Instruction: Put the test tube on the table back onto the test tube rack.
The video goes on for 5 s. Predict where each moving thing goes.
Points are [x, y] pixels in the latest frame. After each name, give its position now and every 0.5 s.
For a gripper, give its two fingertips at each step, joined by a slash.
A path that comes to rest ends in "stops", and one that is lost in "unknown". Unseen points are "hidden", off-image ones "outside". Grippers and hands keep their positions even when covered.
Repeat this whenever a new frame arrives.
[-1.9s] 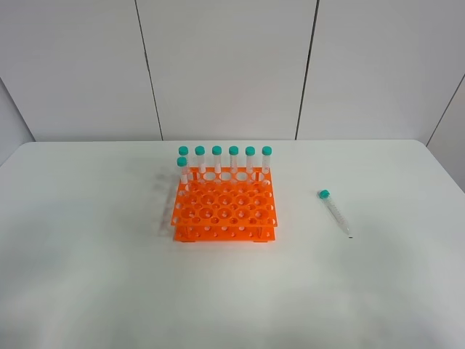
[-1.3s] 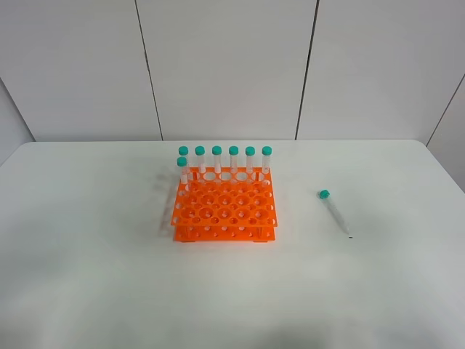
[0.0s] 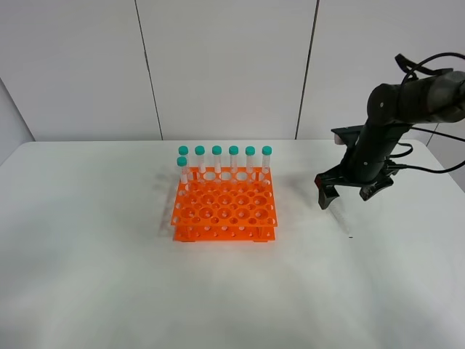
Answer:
clear test tube with green cap: [335, 212] [335, 212] [335, 212] [335, 212] [335, 212] [335, 211] [336, 211] [343, 191] [345, 157] [286, 178] [259, 187]
right gripper: [323, 208]/[365, 199] [324, 225]/[364, 216] [325, 212]/[365, 203] [324, 208]/[364, 200] [322, 216]/[361, 209] [324, 223]/[356, 217] [332, 223]/[349, 219] [344, 206]/[354, 203] [346, 173]/[354, 169] [290, 197]/[300, 194] [265, 203]/[274, 200]

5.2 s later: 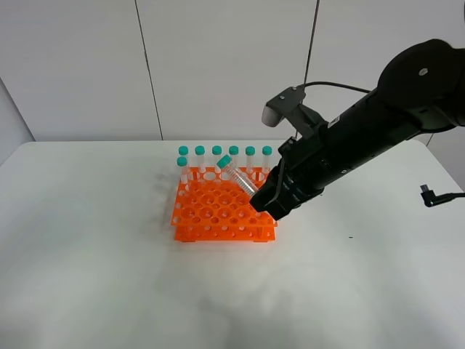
clear test tube with green cap: [248, 190] [245, 189] [242, 188] [241, 188] [241, 187] stops
left gripper: outside outside [143, 104]/[125, 130] [175, 116]/[157, 141] [207, 128]/[188, 152] [234, 139]/[214, 161] [237, 142]/[217, 163] [240, 145]/[219, 165] [242, 144]/[220, 164] [242, 141]/[220, 159] [238, 144]/[223, 158]
right gripper: [254, 205]/[264, 203] [251, 205]/[260, 203] [247, 206]/[256, 202] [246, 205]/[256, 202] [245, 205]/[255, 201] [244, 204]/[254, 201] [244, 203]/[254, 200] stops

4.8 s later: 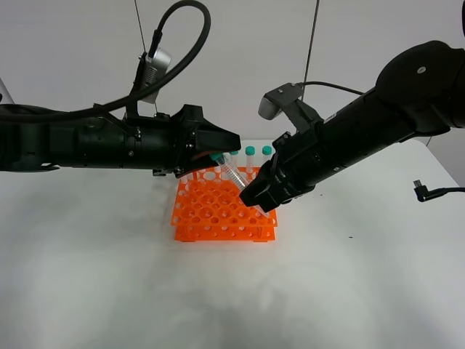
clear test tube with green cap: [240, 185] [240, 183] [240, 183] [240, 184] [240, 184] [240, 184] [240, 184] [234, 177] [217, 160] [200, 142] [173, 138]
left gripper: [240, 142]/[222, 159] [234, 147]/[225, 156] [234, 147]/[225, 156] [234, 147]/[225, 156] [234, 147]/[225, 156] [234, 147]/[225, 156] [234, 147]/[225, 156] [228, 140]/[219, 149] [212, 121]/[203, 130] [196, 103]/[188, 110] [173, 101]/[166, 104]
right gripper: [243, 201]/[254, 198] [242, 200]/[253, 197] [232, 200]/[258, 194] [262, 177]/[305, 168] [349, 158]/[401, 143] [423, 200]/[462, 189] [445, 245]/[464, 236] outside outside outside outside

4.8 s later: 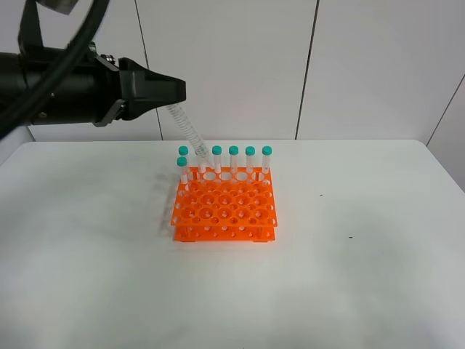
clear test tube with green cap: [188, 129] [145, 155] [182, 165] [207, 170] [204, 165] [202, 161] [201, 166] [201, 172] [201, 173] [201, 176] [201, 177]
left gripper: [185, 90]/[177, 97] [151, 123]/[146, 119] [192, 154]/[188, 135] [222, 173]/[218, 145] [221, 162]/[214, 140] [221, 150]/[211, 134] [220, 156]/[210, 140] [219, 163]/[209, 147] [220, 165]/[210, 149] [221, 169]/[211, 153] [221, 172]/[211, 156]

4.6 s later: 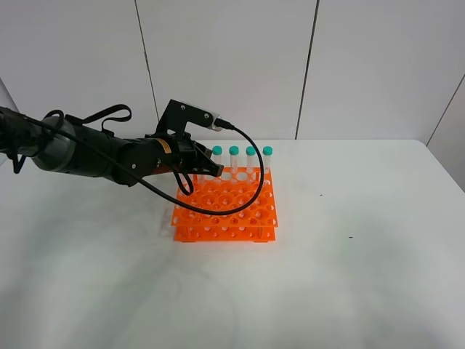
left gripper: [221, 171]/[211, 154] [221, 173]/[211, 156] [221, 174]/[211, 159] [222, 175]/[211, 160] [222, 175]/[211, 160] [222, 175]/[211, 160] [222, 176]/[213, 161] [222, 171]/[216, 158] [217, 142]/[214, 129] [193, 146]/[194, 130] [121, 172]/[139, 159]

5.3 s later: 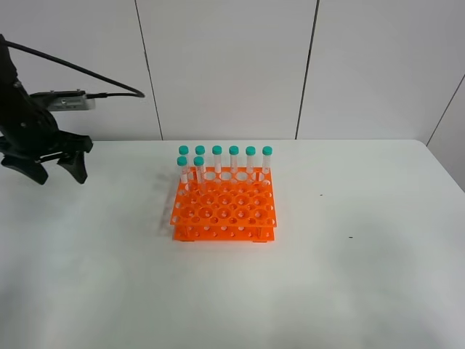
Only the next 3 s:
left gripper: [42, 182]/[82, 182] [0, 217]/[28, 216] outside outside outside outside outside

